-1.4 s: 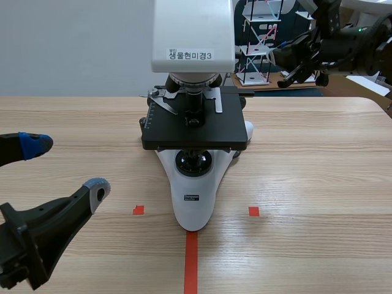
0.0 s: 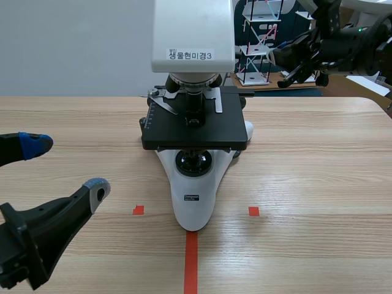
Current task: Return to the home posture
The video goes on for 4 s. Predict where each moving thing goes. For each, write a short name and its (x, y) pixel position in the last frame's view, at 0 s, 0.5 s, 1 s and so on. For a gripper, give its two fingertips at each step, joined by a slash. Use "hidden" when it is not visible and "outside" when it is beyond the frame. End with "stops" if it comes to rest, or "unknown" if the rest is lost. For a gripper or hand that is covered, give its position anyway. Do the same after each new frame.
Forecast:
robot's right gripper: (280, 53)/(281, 53) (280, 53)/(281, 53) (299, 85)/(309, 79) (290, 120)/(332, 98) (299, 157)/(364, 125) stops

